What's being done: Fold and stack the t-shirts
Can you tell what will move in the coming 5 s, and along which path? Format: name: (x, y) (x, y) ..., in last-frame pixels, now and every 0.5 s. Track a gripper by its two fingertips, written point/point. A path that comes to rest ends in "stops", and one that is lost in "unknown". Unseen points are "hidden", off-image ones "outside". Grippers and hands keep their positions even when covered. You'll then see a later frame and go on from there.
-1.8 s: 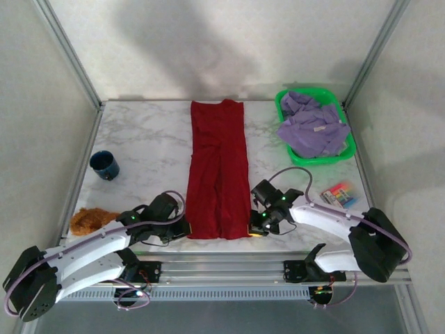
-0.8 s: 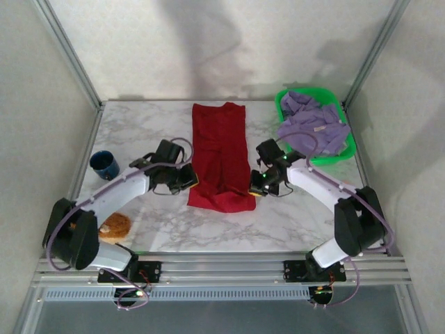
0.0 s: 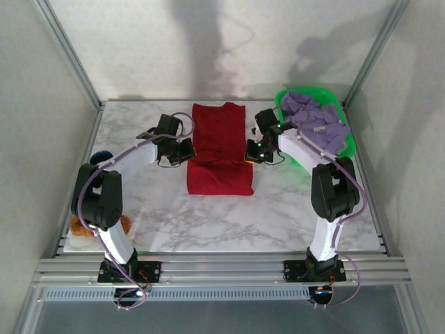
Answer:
left gripper: (195, 155)/(194, 157) (195, 150)/(193, 152) (196, 145)/(182, 152) (206, 150)/(191, 157) (209, 140)/(193, 148) (204, 146)/(188, 153) (199, 175)/(184, 181) (198, 192)/(184, 198) (198, 190)/(186, 195) (197, 190)/(191, 193) (196, 196)/(195, 198)
right gripper: (245, 160)/(247, 162) (245, 152)/(248, 154) (243, 145)/(261, 151) (236, 149)/(252, 155) (237, 146)/(252, 152) (244, 155)/(260, 162) (246, 176)/(263, 183) (244, 188)/(261, 194) (242, 185)/(258, 191) (243, 185)/(252, 189) (247, 194)/(250, 197)

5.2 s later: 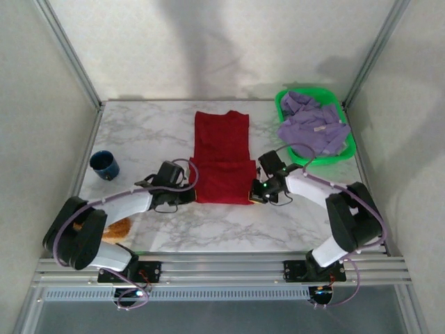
left gripper: (196, 200)/(195, 202) (196, 188)/(195, 190) (197, 176)/(195, 178) (197, 156)/(195, 158) (199, 140)/(197, 142) (200, 139)/(197, 142) (202, 146)/(194, 151) (204, 152)/(190, 159) (204, 158)/(193, 163) (204, 165)/(194, 170) (200, 161)/(186, 169)
right gripper: (249, 200)/(251, 202) (250, 191)/(252, 194) (251, 183)/(254, 185) (251, 161)/(253, 163) (250, 143)/(253, 145) (249, 138)/(253, 141) (246, 144)/(257, 148) (244, 150)/(260, 154) (242, 158)/(255, 162) (241, 167)/(253, 171) (241, 162)/(258, 168)

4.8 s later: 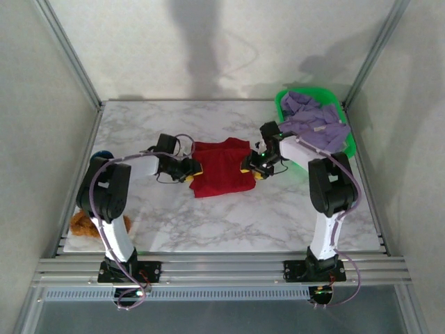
red t-shirt: (222, 168) (222, 168) (222, 168) (222, 167) (221, 167) (220, 166) (220, 158) (219, 149) (218, 144) stops
left gripper: (202, 173)/(189, 180) (197, 144)/(180, 151) (203, 150)/(187, 157) (201, 148)/(190, 153) (200, 147)/(194, 150) (198, 145)/(197, 147) (198, 136)/(191, 141) (197, 128)/(186, 135) (203, 128)/(190, 135) (217, 140)/(210, 144) (232, 152)/(230, 154)
right gripper: (241, 170)/(258, 177) (241, 149)/(259, 154) (241, 147)/(257, 150) (242, 145)/(253, 148) (242, 143)/(249, 145) (243, 141)/(245, 143) (243, 135)/(250, 138) (244, 129)/(255, 134) (247, 126)/(261, 132) (252, 126)/(268, 133) (258, 127)/(275, 134)

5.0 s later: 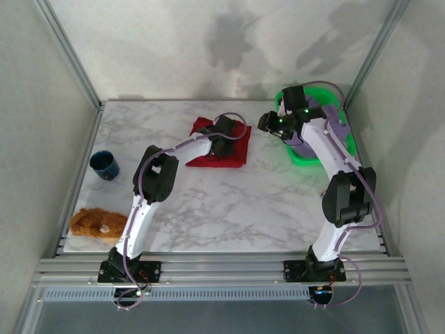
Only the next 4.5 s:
red t-shirt: (219, 144) (191, 139) (163, 134) (145, 130) (142, 129) (138, 127) (134, 126) stops
left gripper: (232, 152)/(230, 154) (202, 145)/(200, 148) (172, 139)/(170, 141) (154, 134)/(152, 136) (150, 132)/(148, 134) (146, 130)/(144, 132) (143, 129)/(140, 131) (140, 134)/(126, 132) (139, 148)/(117, 145) (140, 159)/(115, 158)
right gripper: (258, 127)/(275, 134) (259, 129)/(275, 136) (259, 131)/(276, 138) (260, 132)/(277, 139) (260, 132)/(277, 139) (261, 132)/(277, 139) (261, 131)/(277, 138) (276, 154)/(298, 154) (285, 163)/(315, 163) (289, 162)/(323, 165)

